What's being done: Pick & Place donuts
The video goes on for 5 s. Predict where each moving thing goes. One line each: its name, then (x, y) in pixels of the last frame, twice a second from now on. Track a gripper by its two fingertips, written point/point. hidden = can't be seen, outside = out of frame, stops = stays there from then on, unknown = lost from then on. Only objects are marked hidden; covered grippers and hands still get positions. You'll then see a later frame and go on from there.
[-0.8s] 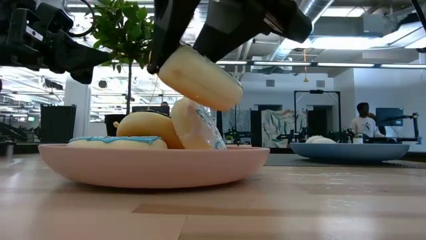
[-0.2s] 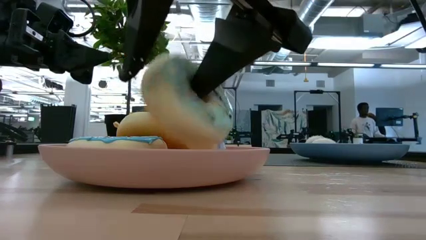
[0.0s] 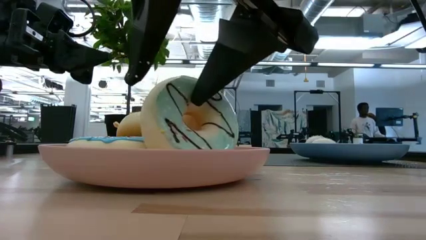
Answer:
robot's right gripper: (146, 84)/(198, 101) (150, 87)/(197, 103) (153, 62)/(197, 82) outside outside (403, 61)/(403, 61) (364, 73)/(364, 73) (351, 48)/(351, 48) (353, 60)/(353, 60) (344, 67)/(344, 67) (344, 67)/(344, 67)

